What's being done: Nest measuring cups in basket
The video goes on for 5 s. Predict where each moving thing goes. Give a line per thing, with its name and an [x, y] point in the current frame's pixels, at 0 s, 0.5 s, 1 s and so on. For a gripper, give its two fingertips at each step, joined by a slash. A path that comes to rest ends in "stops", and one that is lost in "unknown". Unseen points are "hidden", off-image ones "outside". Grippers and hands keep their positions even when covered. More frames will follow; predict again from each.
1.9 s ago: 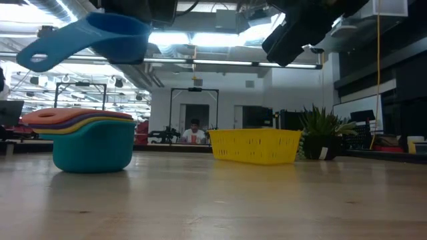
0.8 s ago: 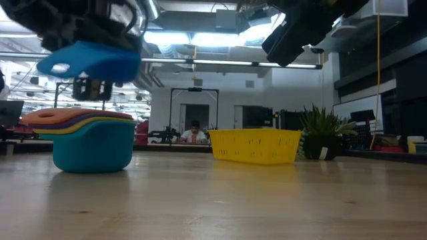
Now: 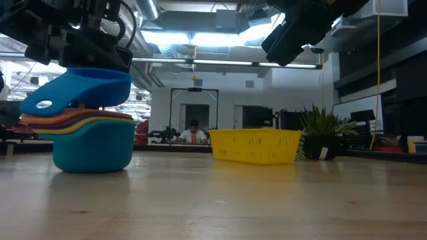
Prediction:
blue measuring cup: [81, 89] [77, 100] [77, 110] [77, 116] stops
robot's left gripper: [125, 74]/[126, 69] [121, 91]/[125, 78] [138, 103]/[142, 90] [145, 104]/[149, 94] [142, 103]/[145, 92] [138, 101]/[141, 89] [135, 99]/[137, 87] stops
robot's right gripper: [274, 53]/[268, 59] [274, 53]/[268, 59] [277, 54]/[270, 60] [334, 67]/[324, 77] [416, 92]/[403, 101] outside outside outside outside outside outside

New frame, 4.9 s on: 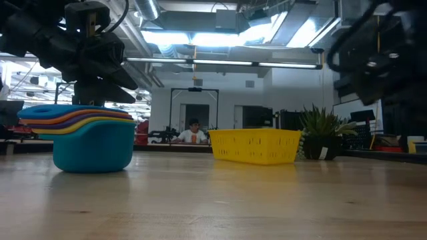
red measuring cup: hidden [344, 112] [246, 65] [232, 96] [220, 119] [217, 114] [220, 114] [219, 113] [210, 109] [210, 111] [210, 119]
robot's left gripper: [135, 99]/[136, 87] [140, 90]/[141, 78] [157, 57]/[157, 43] [161, 57]/[162, 44] [175, 58]/[178, 46] [210, 77]/[215, 65] [212, 85]/[217, 74] [210, 90]/[215, 79] [209, 91]/[214, 80] [210, 89]/[212, 85] [208, 92]/[209, 91]
robot's right gripper: outside [308, 130]/[308, 131] [233, 81]/[233, 81] [221, 97]/[222, 98] [214, 118]/[215, 118] [210, 114]/[211, 114] [218, 119]/[218, 119] [207, 110]/[207, 111] stops

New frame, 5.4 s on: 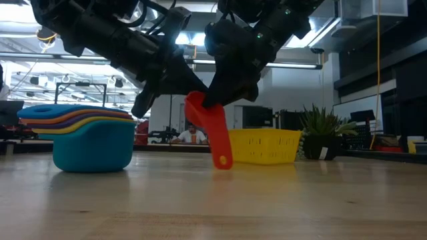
red measuring cup: [210, 125] [208, 102] [208, 43] [138, 50] [83, 58] [89, 68] [90, 83] [84, 107] [83, 112] stops
robot's left gripper: [208, 93]/[208, 93] [208, 94]/[208, 93] [209, 26]/[209, 25] outside [133, 46]/[133, 45] [137, 52]/[137, 50] [135, 65]/[137, 56] [128, 77]/[131, 66] [143, 82]/[147, 74] stops
robot's right gripper: [203, 107]/[206, 110] [221, 81]/[221, 86] [282, 66]/[280, 70] [312, 84]/[310, 88] [310, 85]/[308, 89] [310, 85]/[308, 89] [310, 84]/[308, 89] [310, 85]/[308, 89] [324, 69]/[321, 77] [405, 14]/[394, 31] outside

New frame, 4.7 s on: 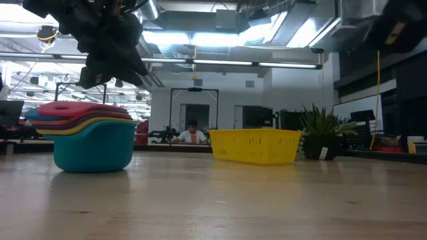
robot's right gripper: outside outside outside outside outside outside outside outside outside outside [352, 97]/[350, 97]

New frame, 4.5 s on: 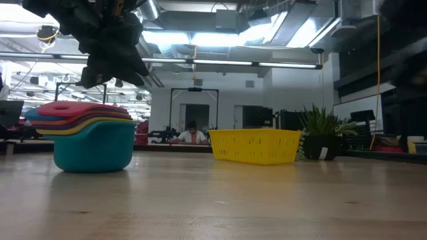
light green measuring cup: hidden hidden [248, 149] [227, 145] [200, 147] [185, 163] [181, 166] stops
robot's left gripper: [144, 83]/[148, 75] [144, 83]/[148, 75] [144, 83]/[148, 75] [144, 83]/[147, 75] [144, 83]/[147, 75] [144, 83]/[147, 75] [148, 82]/[152, 75] [173, 52]/[176, 43] [216, 6]/outside [226, 44]/[229, 37] [196, 106]/[198, 102]
robot's right gripper: outside [352, 97]/[350, 97] [240, 129]/[238, 129] [197, 125]/[196, 124] [195, 124]/[190, 121] [199, 126]/[188, 121] [265, 80]/[255, 80] [305, 62]/[296, 63] [310, 85]/[303, 87] stops

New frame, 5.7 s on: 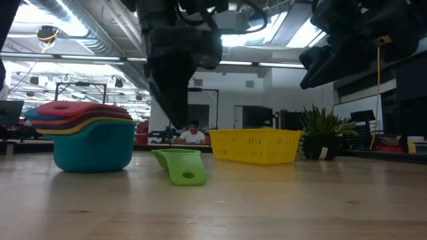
light green measuring cup: [181, 166] [181, 166] [190, 161] [199, 161] [190, 77] [141, 65] [101, 56] [97, 62] [93, 89] [88, 105] [85, 107]
robot's left gripper: [184, 129]/[186, 126] [183, 147]/[185, 146] [178, 166]/[179, 167] [180, 165]/[180, 165] [181, 100]/[181, 100] [125, 71]/[125, 71] [119, 72]/[116, 71] [122, 78]/[119, 77] [117, 97]/[114, 97] [125, 104]/[112, 102] [138, 88]/[130, 86]
robot's right gripper: [308, 86]/[301, 88] [307, 85]/[300, 87] [306, 87]/[299, 88] [306, 88]/[299, 89] [304, 85]/[297, 87] [292, 69]/[287, 72] [286, 59]/[281, 63] stops

